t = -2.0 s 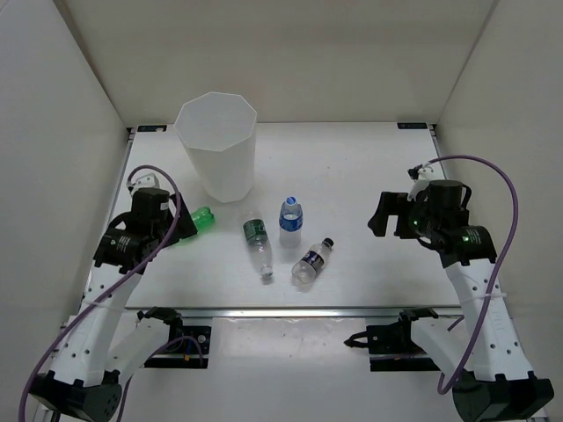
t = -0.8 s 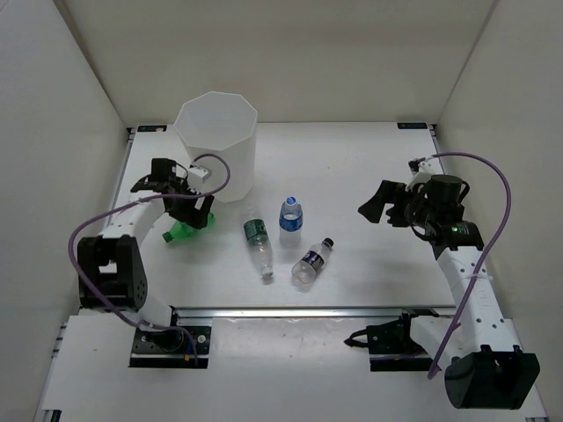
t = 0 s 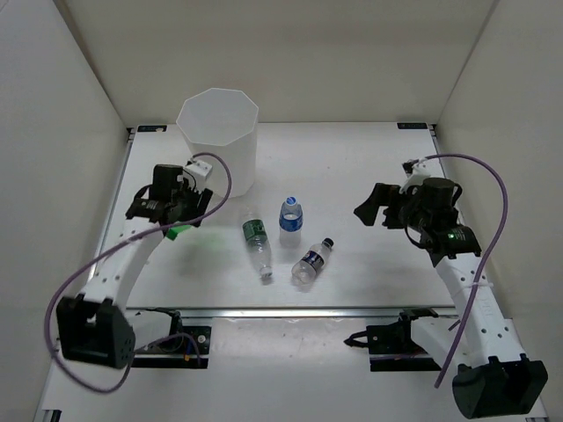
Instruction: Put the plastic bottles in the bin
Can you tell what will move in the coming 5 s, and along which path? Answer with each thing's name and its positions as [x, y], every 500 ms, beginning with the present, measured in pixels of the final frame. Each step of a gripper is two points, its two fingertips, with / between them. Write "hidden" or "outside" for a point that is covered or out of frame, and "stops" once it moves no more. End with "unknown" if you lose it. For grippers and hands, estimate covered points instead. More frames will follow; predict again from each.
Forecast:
green plastic bottle: [186, 222] [195, 145] hidden hidden hidden hidden hidden hidden hidden hidden hidden
clear bottle with blue label: [290, 222] [290, 222] [290, 222] [290, 222] [289, 208] [276, 154] [241, 79] [227, 126] [236, 139] stops
robot's left gripper: [181, 205]/[201, 214] [186, 89]/[217, 96] [199, 103]/[230, 104] [142, 152]/[176, 138] [148, 233]/[179, 218] [156, 232]/[187, 218] [158, 231]/[189, 218] [155, 216]/[185, 203] [175, 198]/[206, 188] [231, 226]/[259, 220] [240, 239]/[266, 234]
robot's right gripper: [355, 210]/[383, 210] [333, 234]/[360, 227] [313, 244]/[338, 230] [292, 232]/[315, 214] [283, 211]/[293, 203] [271, 129]/[287, 117] [223, 85]/[237, 71] [210, 109]/[232, 86] [250, 146]/[275, 122] [362, 196]/[394, 196] [373, 216]/[405, 219]

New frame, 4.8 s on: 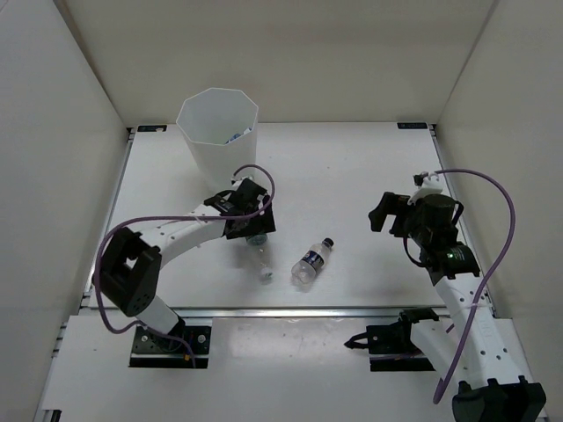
clear bottle with green label: [258, 244] [258, 242] hidden [213, 126] stops
clear bottle with black cap: [311, 262] [311, 262] [311, 262] [311, 262] [311, 262] [311, 262] [316, 258] [293, 161] [244, 112] [230, 130] [230, 139]
robot's left gripper: [242, 234]/[270, 229] [248, 235]/[268, 231] [267, 120]/[291, 119] [207, 81]/[238, 74] [205, 88]/[238, 81] [187, 224]/[216, 216] [185, 253]/[212, 242] [185, 256]/[213, 244] [182, 255]/[211, 244] [182, 251]/[211, 241] [180, 242]/[209, 232]
robot's right gripper: [371, 213]/[403, 216] [378, 217]/[411, 221] [379, 218]/[412, 223] [362, 206]/[394, 208] [345, 196]/[377, 195] [310, 245]/[340, 245] [305, 256]/[333, 260] [288, 176]/[305, 177] [222, 89]/[239, 83] [219, 107]/[247, 95] [375, 191]/[409, 199]

